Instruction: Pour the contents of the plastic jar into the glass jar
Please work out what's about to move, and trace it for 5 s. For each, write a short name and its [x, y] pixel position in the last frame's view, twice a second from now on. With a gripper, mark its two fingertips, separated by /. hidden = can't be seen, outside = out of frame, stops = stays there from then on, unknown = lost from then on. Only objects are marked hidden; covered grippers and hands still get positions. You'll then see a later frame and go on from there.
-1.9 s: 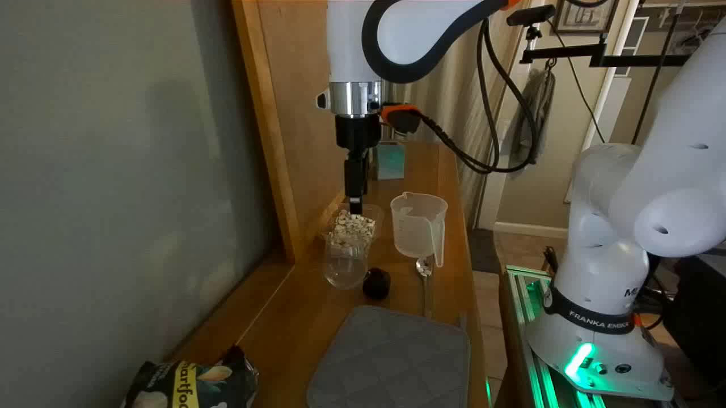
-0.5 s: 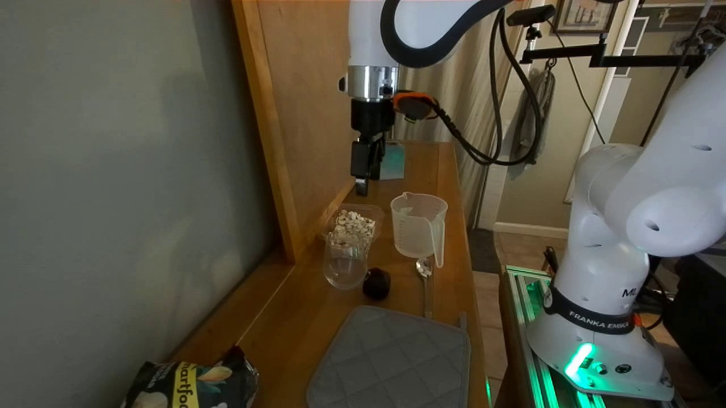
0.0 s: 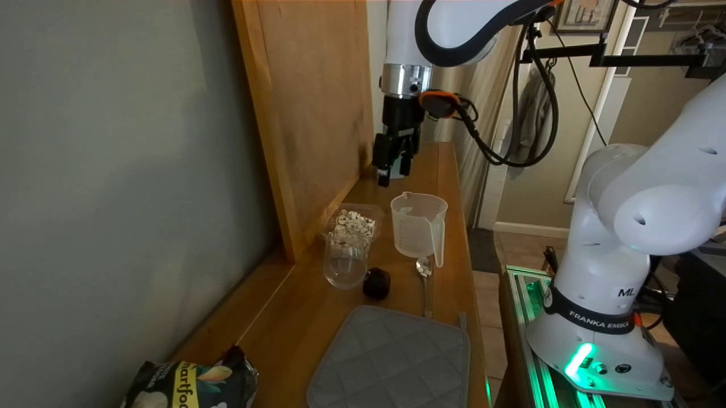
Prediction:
gripper: [404, 174]/[385, 185] [410, 176]/[390, 186] [410, 176]/[390, 186] [420, 171]/[398, 178] [432, 172]/[407, 177] [431, 173]/[407, 177] [443, 173]/[418, 176] [453, 174]/[431, 184] [447, 187]/[428, 198] [444, 192]/[427, 203] [438, 199]/[428, 205]

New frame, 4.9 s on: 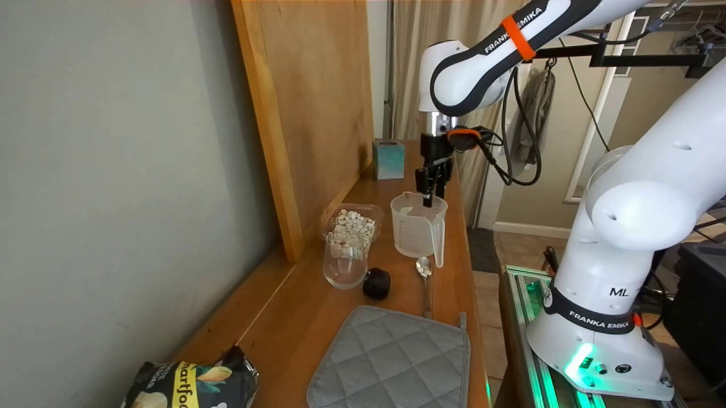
translucent plastic measuring jug: [419, 226] [419, 223] [419, 222] [423, 219] [427, 216] [422, 214] [419, 212] [417, 210] [415, 209] [416, 203] [415, 200]
gripper: [439, 198]/[428, 205] [433, 204]/[431, 205] [431, 203]/[430, 204] [432, 200]/[431, 201] [433, 194]/[432, 195] [424, 191]/[424, 192] [420, 189]/[420, 190] [420, 189]/[420, 190] [413, 186]/[413, 187] [409, 181]/[409, 182] [398, 175]/[399, 176]

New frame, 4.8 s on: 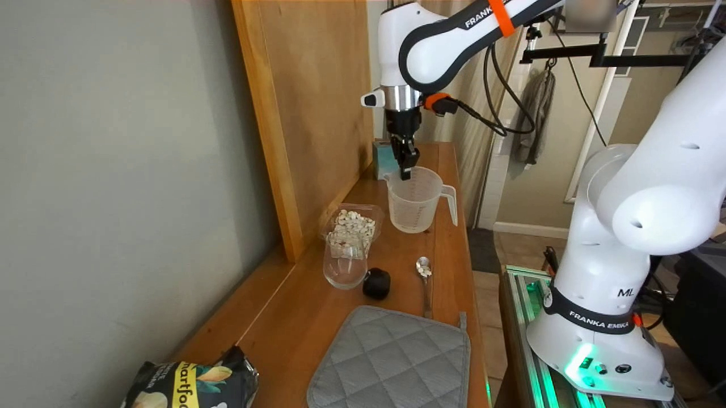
translucent plastic measuring jug: [416, 199] [413, 202] [410, 204] [405, 202] [400, 201] [396, 200] [395, 200] [394, 201] [392, 199] [389, 193] [386, 188]
gripper: [405, 177]/[405, 178] [392, 176]/[393, 176] [392, 184]/[393, 185] [390, 188]/[392, 189] [378, 181]/[380, 182] [365, 187]/[367, 187] [361, 188]/[363, 188] [362, 195]/[364, 195] [361, 192]/[363, 192] [357, 189]/[360, 189] [354, 184]/[356, 184]

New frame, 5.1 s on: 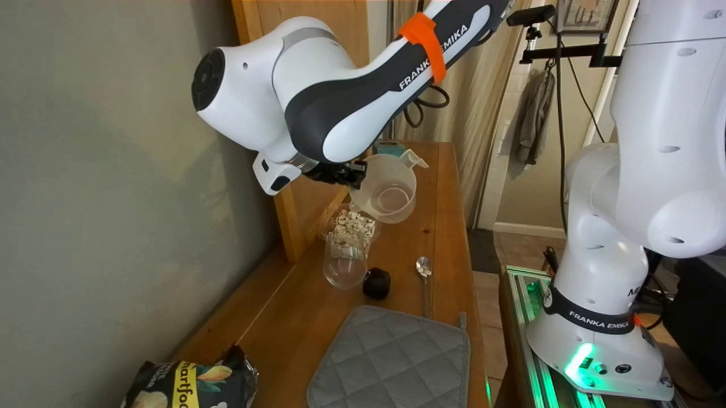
translucent plastic measuring jug: [386, 187] [383, 189] [376, 193] [369, 198] [362, 203] [363, 203] [367, 202] [368, 202] [370, 197] [372, 190] [368, 185]
gripper: [354, 183]/[356, 184] [352, 186]/[354, 186] [350, 188]/[352, 188] [337, 199]/[339, 199] [328, 198]/[341, 197] [327, 198]/[342, 197] [333, 197]/[336, 197] [335, 197]/[336, 197] [336, 196]/[338, 196] [337, 185]/[338, 185] [337, 185]/[338, 185]

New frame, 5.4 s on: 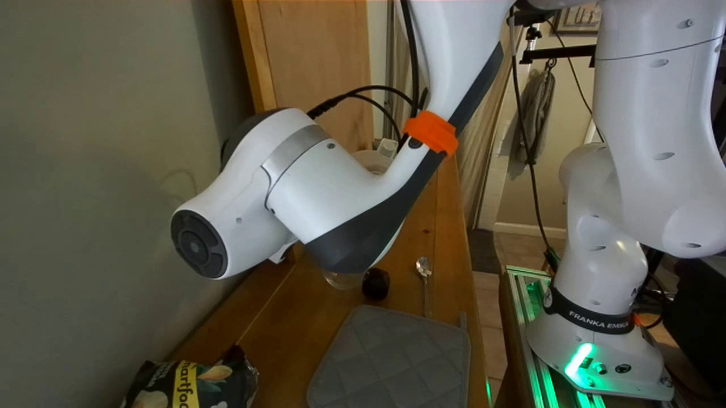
translucent plastic measuring jug: [366, 185] [362, 189] [358, 193] [354, 196] [352, 196] [351, 198] [346, 201] [344, 202] [342, 203] stops
gripper: [335, 184]/[337, 184] [335, 184]/[337, 184] [329, 191]/[331, 191] [326, 195]/[327, 195] [325, 195]/[326, 195] [321, 196]/[322, 196] [318, 199]/[320, 199] [314, 200]/[316, 200] stops

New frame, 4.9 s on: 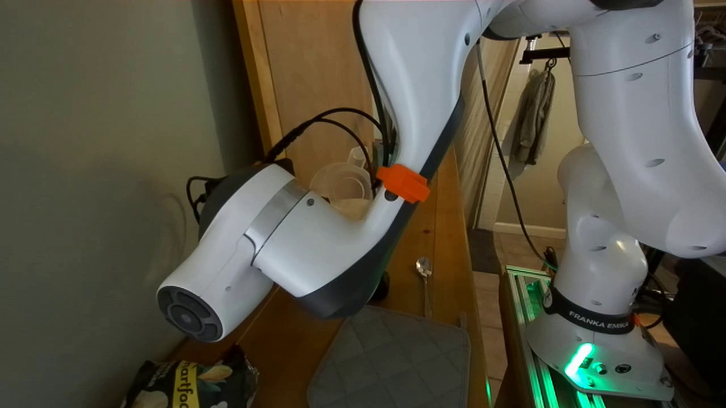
translucent plastic measuring jug: [338, 199] [338, 199] [337, 198] [336, 197] [339, 200] [342, 202] [347, 198] [349, 197] [355, 197] [370, 183] [400, 177]
gripper: [310, 198]/[311, 198] [309, 198]/[311, 198] [307, 197]/[309, 197] [307, 197]/[308, 197] [308, 198]/[309, 198] [311, 203]/[312, 202] [317, 196]/[319, 196] [322, 197]/[323, 196] [323, 195]/[324, 195] [336, 176]/[337, 176] [369, 163]/[370, 163]

